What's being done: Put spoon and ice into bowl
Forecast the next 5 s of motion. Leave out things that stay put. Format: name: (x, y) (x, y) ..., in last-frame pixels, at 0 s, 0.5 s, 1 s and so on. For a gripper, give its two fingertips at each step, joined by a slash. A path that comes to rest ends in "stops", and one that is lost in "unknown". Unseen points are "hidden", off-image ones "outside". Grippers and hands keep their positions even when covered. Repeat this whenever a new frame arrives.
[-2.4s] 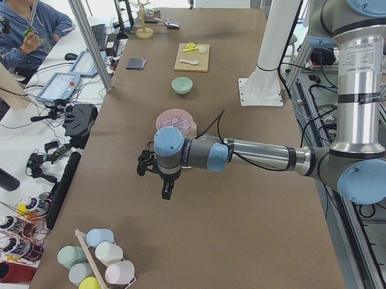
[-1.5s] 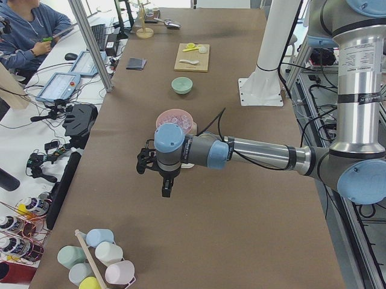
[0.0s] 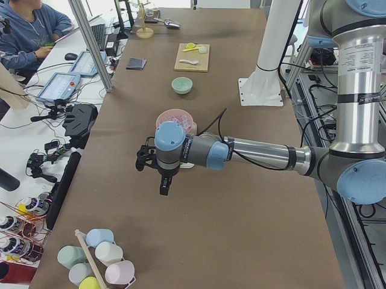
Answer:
robot's left gripper: (165, 190)/(171, 169) (166, 192)/(171, 171) (163, 187)/(168, 166) (160, 171)/(164, 152) (157, 147)/(161, 131) (157, 132)/(162, 116) (163, 123)/(169, 109) (167, 123)/(173, 110) (168, 120)/(173, 107) stops
robot's right gripper: (196, 7)/(195, 3) (196, 8)/(195, 3) (196, 9)/(195, 4) (191, 13)/(190, 9) (186, 22)/(187, 18) (185, 31)/(186, 27) (186, 41)/(186, 35) (190, 52)/(191, 47) (189, 61)/(191, 55) (188, 62)/(189, 58) (188, 61)/(188, 60)

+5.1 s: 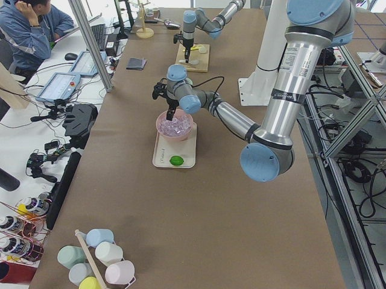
white spoon: (189, 62) (189, 61) (188, 60) (188, 59) (188, 59) (186, 58) (182, 62) (178, 68) (178, 72) (178, 76) (178, 79)
robot's left gripper: (171, 119)/(176, 106) (174, 118)/(180, 107) (176, 124)/(182, 113) (181, 126)/(184, 115) (188, 125)/(187, 113) stops
robot's right gripper: (188, 61)/(188, 60) (187, 60)/(187, 59) (186, 59)/(186, 58) (186, 59)/(186, 58) (186, 59)/(186, 58) (186, 56)/(186, 55) (181, 60)/(182, 60) (176, 67)/(177, 66) (175, 72)/(176, 71) (175, 74)/(176, 74) (173, 75)/(177, 74)

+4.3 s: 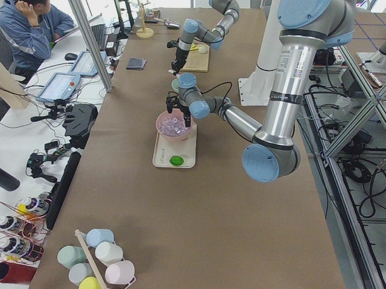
white spoon: (177, 75) (178, 78) (178, 81) (179, 83) (179, 83) (179, 83) (179, 83) (179, 83) (179, 83) (179, 83) hidden
clear ice cube: (186, 126) (186, 126) (186, 126) (187, 126) (187, 124) (186, 119) (184, 105) (181, 91) (180, 85) (179, 85) hidden
robot's left gripper: (187, 126)/(186, 114) (187, 126)/(186, 115) (187, 127)/(186, 116) (187, 126)/(186, 119) (187, 125)/(186, 118) (185, 118)/(185, 111) (179, 98)/(178, 91) (177, 86)/(177, 80) (182, 81)/(182, 75) (179, 85)/(180, 74) (171, 102)/(175, 91)
robot's right gripper: (175, 74)/(177, 73) (174, 75)/(176, 74) (171, 74)/(178, 71) (170, 71)/(179, 68) (172, 67)/(180, 65) (173, 59)/(181, 57) (173, 47)/(180, 45) (174, 36)/(180, 33) (174, 30)/(179, 27) (177, 26)/(181, 22) (179, 20)/(182, 17)

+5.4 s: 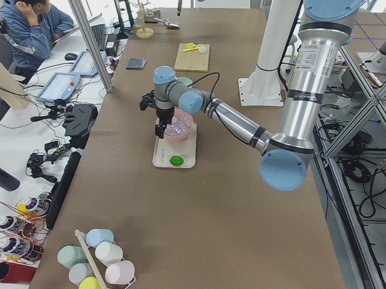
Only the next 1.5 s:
robot's left gripper: (163, 129)/(170, 117) (161, 176)/(171, 160) (167, 205)/(173, 186) (166, 202)/(169, 182)
robot's right gripper: (180, 15)/(181, 11) (182, 9)/(182, 5) (183, 7)/(183, 2) (183, 7)/(183, 2)

